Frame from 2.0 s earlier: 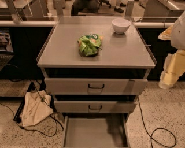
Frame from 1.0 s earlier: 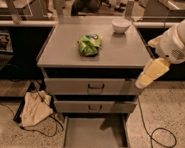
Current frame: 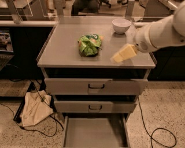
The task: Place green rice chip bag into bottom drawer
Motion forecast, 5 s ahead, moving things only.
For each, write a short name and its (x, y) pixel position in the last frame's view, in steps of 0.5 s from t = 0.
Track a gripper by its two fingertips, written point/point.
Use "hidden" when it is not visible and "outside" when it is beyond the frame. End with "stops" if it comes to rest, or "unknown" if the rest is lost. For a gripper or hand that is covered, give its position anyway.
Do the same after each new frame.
green rice chip bag: (90, 45) (90, 45) (90, 45) (90, 45) (90, 45) (90, 45) (90, 45) (90, 43) (90, 41) stops
robot gripper: (112, 60)/(132, 32) (112, 61)/(131, 34) (111, 63)/(131, 41) (103, 59)/(124, 40) (95, 56)/(114, 39) (89, 54)/(106, 38) (84, 52)/(99, 37) (86, 51)/(98, 38) (88, 48)/(96, 39) (90, 46)/(94, 41) (91, 45)/(94, 42)

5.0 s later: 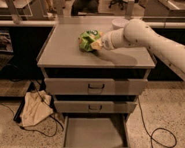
green rice chip bag: (91, 41) (88, 41) (88, 44) (92, 51) (99, 59) (101, 64) (101, 67) (99, 88) (106, 102) (110, 112) (107, 118)
robot gripper: (91, 45)/(94, 42) (92, 43)/(95, 39) (95, 44)/(98, 40) (100, 49)/(103, 44) (106, 58)/(110, 52) (108, 63)/(112, 57) (108, 66)/(112, 60) (104, 90)/(109, 83) (109, 105)/(114, 99) (111, 116)/(116, 110) (110, 122)/(115, 116)

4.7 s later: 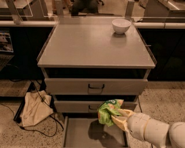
green rice chip bag: (110, 112) (106, 121) (103, 132) (103, 138) (103, 138) (103, 135) (103, 132) (102, 129) (103, 130) (103, 132) (103, 132)
robot gripper: (111, 116)/(116, 110) (109, 125)/(114, 119) (107, 135)/(112, 129) (105, 139)/(110, 134) (104, 139)/(109, 134) (104, 136)/(108, 132) (103, 133)/(108, 129) (103, 130)/(107, 126) (103, 130)/(108, 127) (104, 131)/(108, 128) (104, 132)/(108, 128)

